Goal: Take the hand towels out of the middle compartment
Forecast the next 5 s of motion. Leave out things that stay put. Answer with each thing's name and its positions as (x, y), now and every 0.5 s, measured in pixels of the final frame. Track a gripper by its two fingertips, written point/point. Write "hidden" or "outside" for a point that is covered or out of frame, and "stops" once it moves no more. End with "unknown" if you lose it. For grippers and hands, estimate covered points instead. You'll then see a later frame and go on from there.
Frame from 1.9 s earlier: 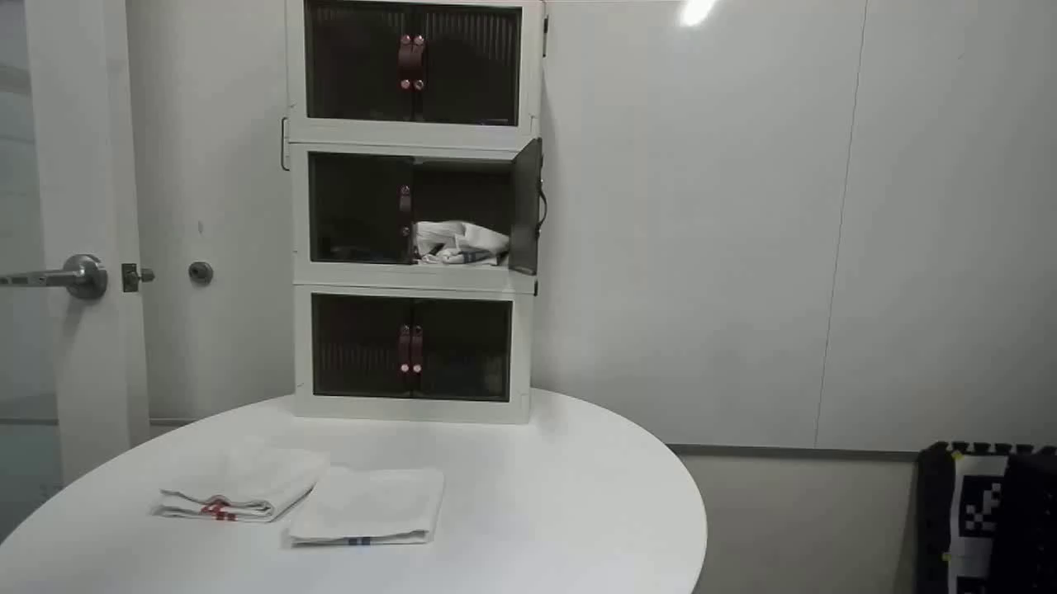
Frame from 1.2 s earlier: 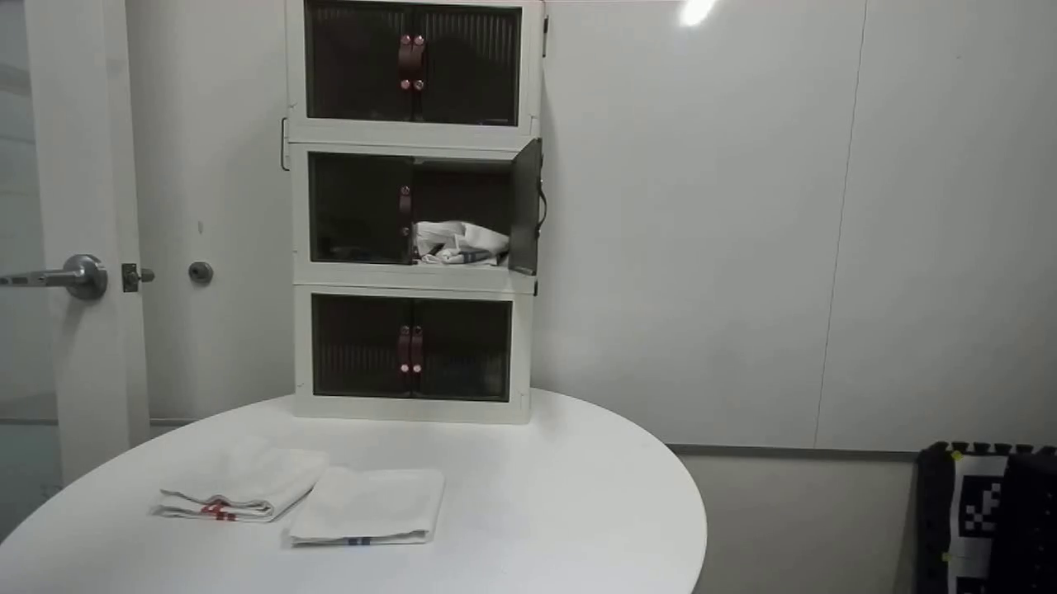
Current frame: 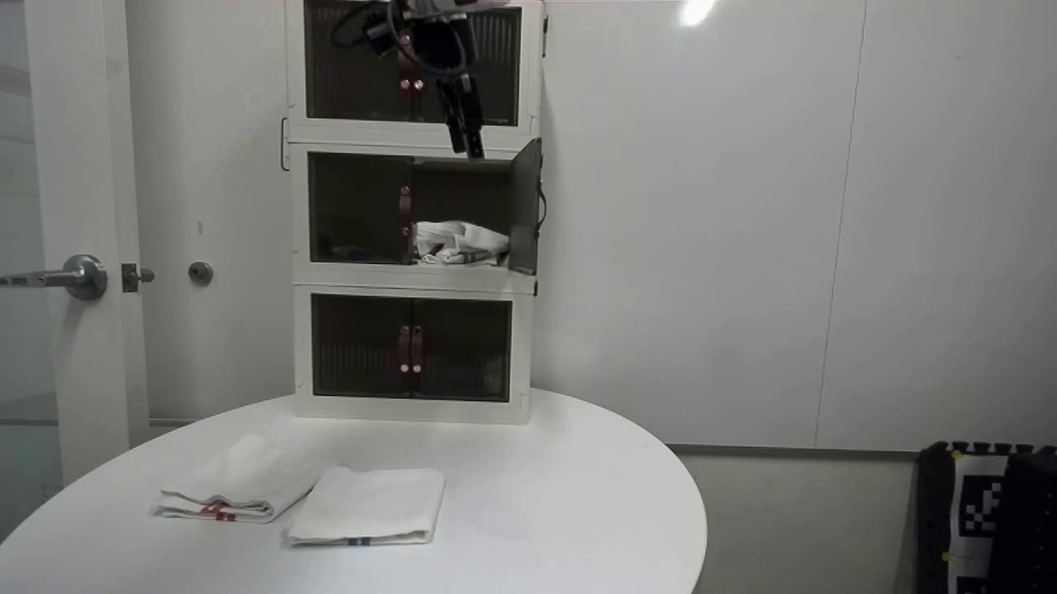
gripper: (479, 162)/(464, 154) (491, 210)/(488, 192) (497, 212)/(494, 194) (504, 221)/(502, 198) (491, 227)/(492, 199) (469, 238)/(475, 208) (484, 245)/(491, 214) (486, 255)/(493, 226) (496, 263)/(498, 250) (496, 251)/(497, 247) (492, 239)/(493, 235)

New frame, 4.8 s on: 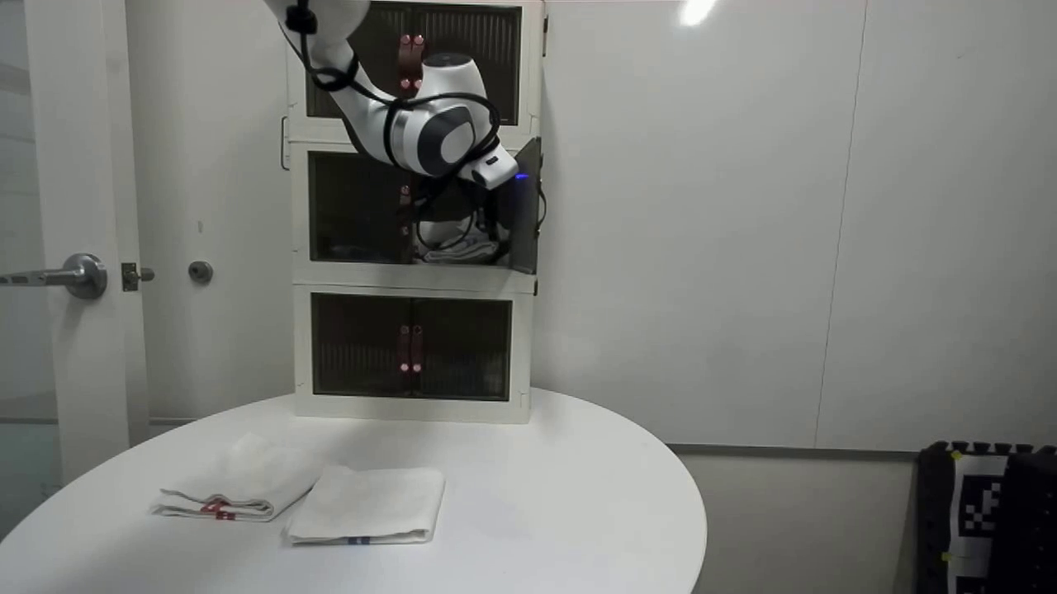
white hand towel with blue stripes: (461, 234) (458, 228) (456, 221) (455, 219) (474, 210) (467, 193) (459, 177) (439, 170) (446, 186) (495, 246) (494, 309)
bunched white hand towel with blue stripes: (457, 251) (455, 248) (453, 246) (451, 246) (453, 256) (451, 256) (449, 256) (432, 377) (424, 434) stops
gripper: (494, 240)/(494, 236) (486, 234)/(487, 231) (468, 222)/(468, 219) (466, 220)/(467, 217) (491, 181)/(492, 178) (494, 141)/(495, 137) (452, 124)/(453, 120) (436, 105)/(437, 100) (460, 106)/(460, 101) (528, 171)/(528, 168) (504, 230)/(503, 228)

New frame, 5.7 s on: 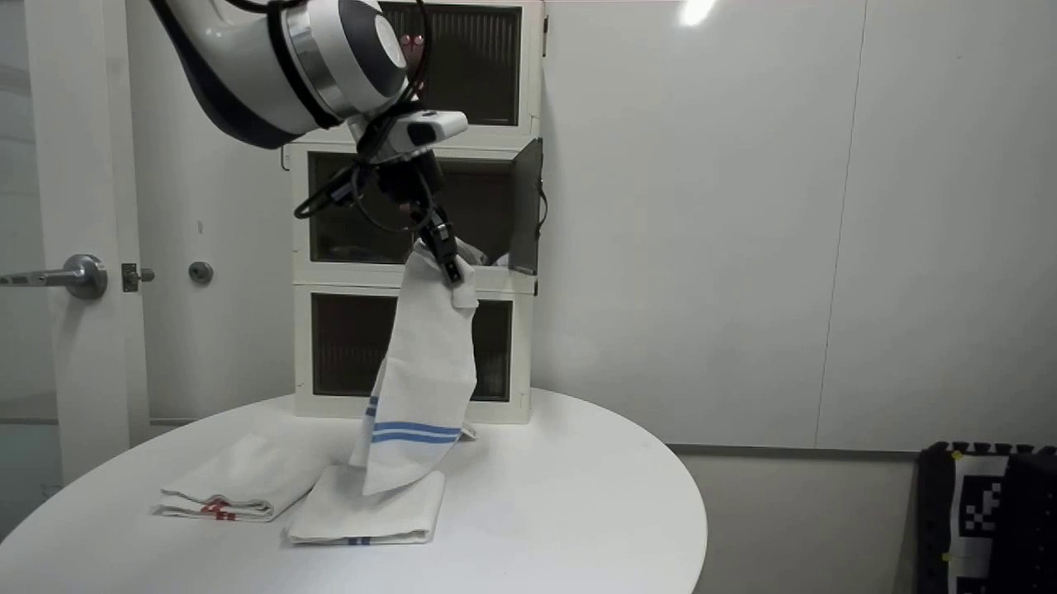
white hand towel with blue stripes: (421, 375) (459, 364) (484, 349) (472, 354) (513, 350) (490, 373) (457, 399) (423, 426) (371, 417) (352, 421) (357, 428)
gripper: (457, 283)/(454, 281) (483, 293)/(478, 293) (501, 253)/(496, 254) (492, 264)/(487, 266) (525, 262)/(519, 264) (503, 295)/(498, 297) (456, 317)/(450, 319) (381, 342)/(375, 343) (336, 326)/(331, 325) (347, 336)/(343, 335) (357, 363)/(354, 361)

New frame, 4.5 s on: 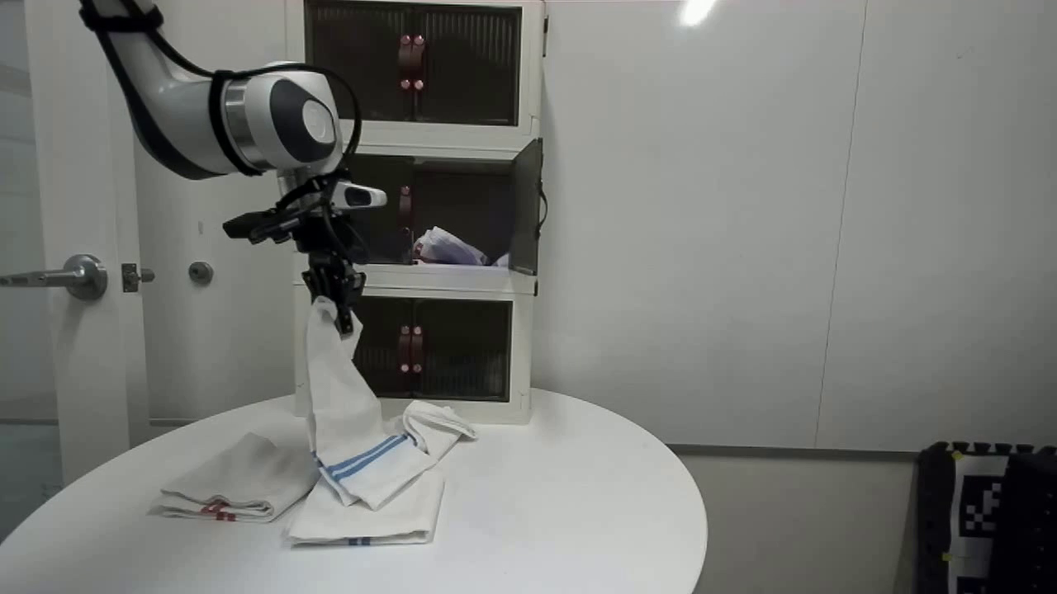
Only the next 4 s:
white hand towel with blue stripes: (352, 421) (357, 427) (367, 433) (391, 442) (404, 458) stops
gripper: (347, 335)/(343, 334) (355, 362)/(352, 360) (416, 367)/(412, 365) (450, 361)/(439, 359) (469, 352)/(435, 350) (453, 315)/(417, 313) (386, 236)/(353, 231) (387, 200)/(342, 193) (365, 170)/(307, 151)

